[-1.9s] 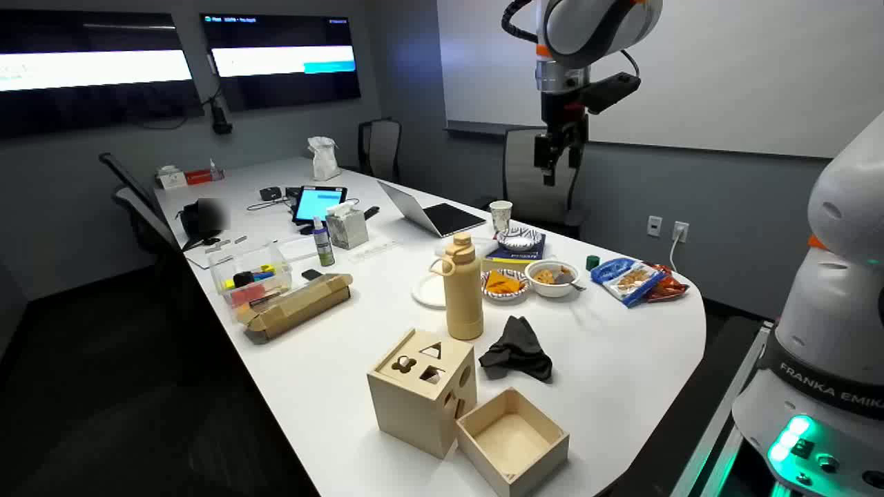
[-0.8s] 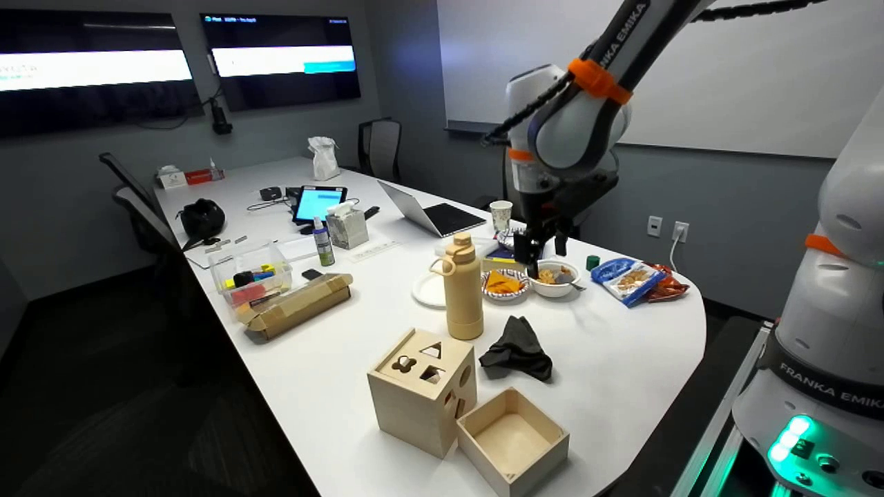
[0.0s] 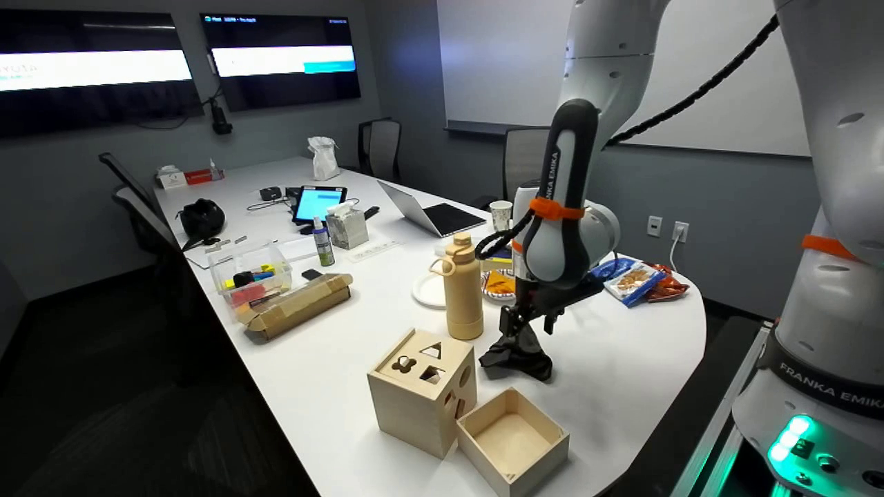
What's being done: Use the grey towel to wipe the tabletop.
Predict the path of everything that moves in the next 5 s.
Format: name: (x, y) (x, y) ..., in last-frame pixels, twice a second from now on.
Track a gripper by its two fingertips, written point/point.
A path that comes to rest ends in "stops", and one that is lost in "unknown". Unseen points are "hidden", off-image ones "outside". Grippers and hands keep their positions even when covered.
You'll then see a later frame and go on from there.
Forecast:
dark grey towel: (517, 351) (516, 351) (514, 351) (504, 366) (537, 345) (540, 330) (522, 335) (533, 333) (549, 330) (564, 328) (582, 343)
gripper: (546, 333)/(515, 347) (529, 353)/(515, 359) (520, 356)/(518, 357) (507, 372)/(505, 373) (542, 351)/(540, 352) (549, 331)/(547, 331) (524, 339)/(522, 340) (566, 352)/(564, 352) (608, 340)/(605, 340) (564, 330)/(562, 330) (590, 349)/(587, 349)

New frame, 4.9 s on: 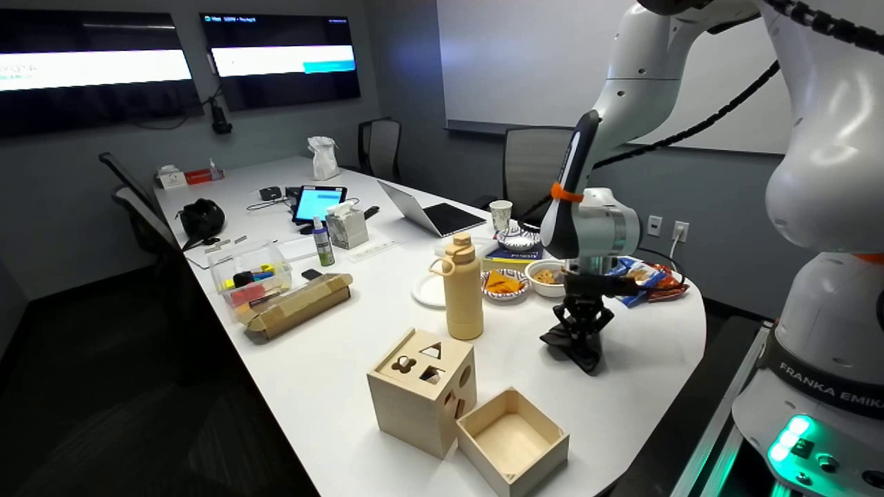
dark grey towel: (575, 344) (630, 341) (601, 337) (591, 354) (582, 360) (569, 354) (547, 361) (562, 384) (585, 395) (589, 397) (565, 400)
gripper: (581, 348)/(579, 348) (638, 347)/(635, 347) (605, 340)/(603, 340) (589, 362)/(586, 362) (609, 367)/(607, 367) (600, 355)/(597, 355) (548, 367)/(545, 367) (561, 385)/(559, 386) (616, 406)/(613, 406) (596, 398)/(593, 398) (569, 403)/(566, 404)

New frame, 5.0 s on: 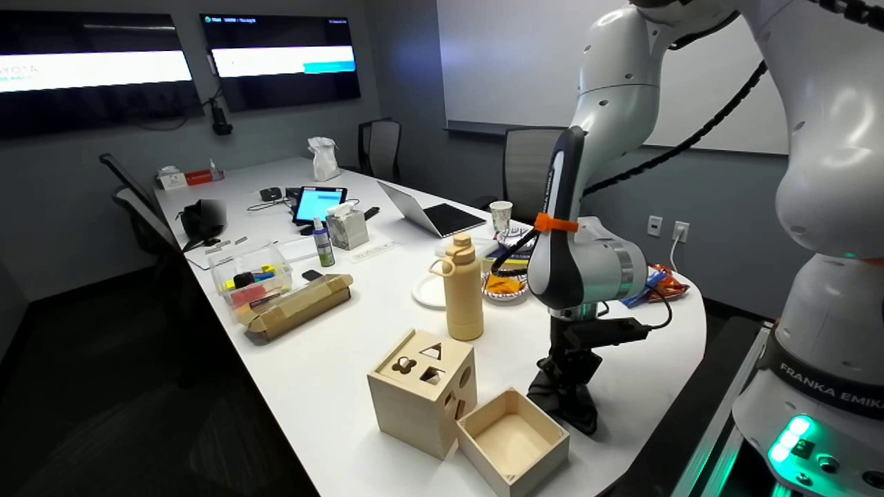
dark grey towel: (565, 400) (561, 392) (525, 364) (498, 362) (504, 350) (513, 338) (521, 330) (540, 339) (589, 351) (591, 334) (593, 318)
gripper: (569, 403)/(566, 404) (569, 395)/(567, 396) (531, 367)/(529, 367) (502, 366)/(500, 366) (527, 358)/(525, 358) (533, 339)/(531, 339) (523, 333)/(521, 333) (546, 345)/(544, 345) (596, 357)/(594, 357) (598, 340)/(595, 340) (594, 324)/(591, 324)

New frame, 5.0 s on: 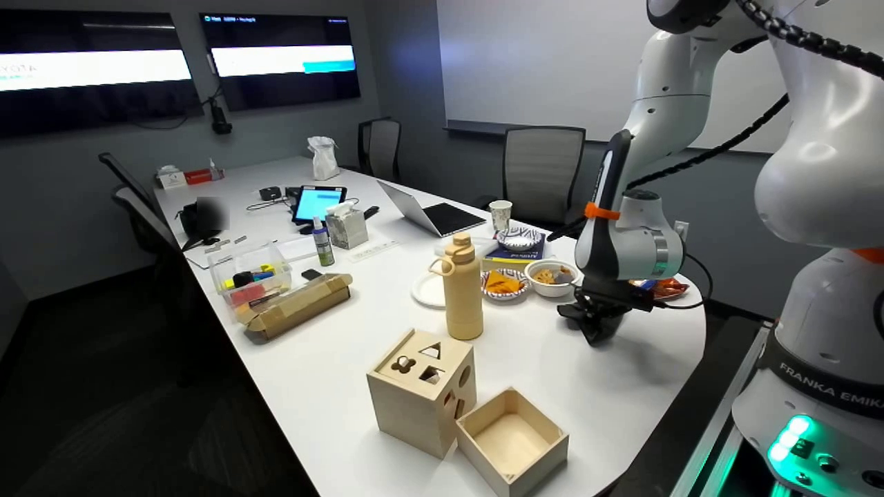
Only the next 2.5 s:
gripper: (594, 324)/(591, 324) (593, 313)/(588, 311) (598, 317)/(572, 311) (597, 321)/(559, 316) (577, 319)/(537, 319) (607, 298)/(571, 306)

